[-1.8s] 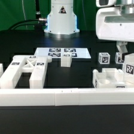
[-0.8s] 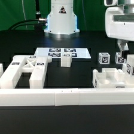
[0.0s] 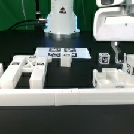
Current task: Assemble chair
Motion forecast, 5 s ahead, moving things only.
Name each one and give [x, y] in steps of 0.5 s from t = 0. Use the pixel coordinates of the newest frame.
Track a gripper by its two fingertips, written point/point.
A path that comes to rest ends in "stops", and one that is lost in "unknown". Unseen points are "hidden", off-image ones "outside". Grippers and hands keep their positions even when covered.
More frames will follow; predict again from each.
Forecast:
gripper: [124, 60]/outside [122, 60]/outside [116, 59]/outside [119, 60]/outside [123, 61]/outside [128, 61]/outside [129, 60]/outside [131, 59]/outside outside [128, 57]/outside [125, 58]/outside

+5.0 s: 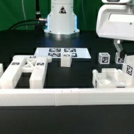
gripper: [125, 58]/outside [126, 60]/outside [125, 62]/outside [126, 63]/outside [130, 62]/outside [130, 61]/outside [131, 61]/outside [129, 59]/outside [125, 60]/outside [123, 61]/outside [124, 64]/outside

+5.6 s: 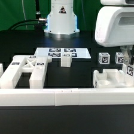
white chair seat: [116, 81] [114, 80] [112, 80] [109, 80] stops
white chair leg: [132, 71] [130, 71] [128, 72] [126, 72] stops
gripper: [131, 64]/outside [130, 63]/outside [125, 63]/outside [120, 62]/[133, 64] [96, 40]/[126, 42] [94, 41]/[123, 43] [67, 46]/[92, 47] [67, 47]/[91, 49] [61, 51]/[84, 52] [57, 52]/[79, 52] [59, 53]/[81, 52]

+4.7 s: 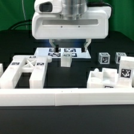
white chair leg: [66, 59] [66, 59] [66, 59] [66, 59] [66, 59] [70, 56] [74, 53] [78, 47] [79, 46] [78, 51] [81, 56]
gripper: [58, 52]/[81, 51] [58, 54]/[80, 54] [57, 56]/[78, 56] [57, 59]/[77, 59] [56, 59]/[76, 59] [63, 60]/[72, 60] [70, 48]/[80, 48] [71, 48]/[82, 47] [73, 46]/[84, 46] [72, 48]/[84, 47] [74, 47]/[87, 48]

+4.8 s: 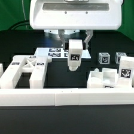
white chair leg: [75, 55] [90, 58] [96, 59] [97, 62] [97, 65] [97, 67] [96, 67] stops
gripper: [69, 49]/[81, 49] [83, 49]/[96, 50] [90, 52]/[103, 52] [91, 54]/[104, 54] [92, 58]/[104, 59] [87, 59]/[108, 59] [82, 49]/[111, 49] [82, 48]/[111, 47] [82, 51]/[111, 49] [80, 56]/[109, 54] [89, 57]/[102, 56]

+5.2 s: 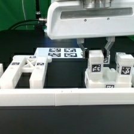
white chair seat: [107, 79] [112, 80] [116, 80] stops
white chair leg: [125, 70] [129, 71] [133, 71] stops
white chair leg: [96, 68] [97, 68] [103, 68] [106, 68] stops
gripper: [89, 57]/[102, 56] [92, 57]/[105, 58] [102, 56]/[111, 58] [107, 57]/[113, 60] [104, 56]/[119, 61] [98, 59]/[123, 62] [95, 61]/[124, 62] [94, 61]/[124, 61] [100, 62]/[115, 61] [101, 61]/[114, 62] [103, 61]/[114, 63]

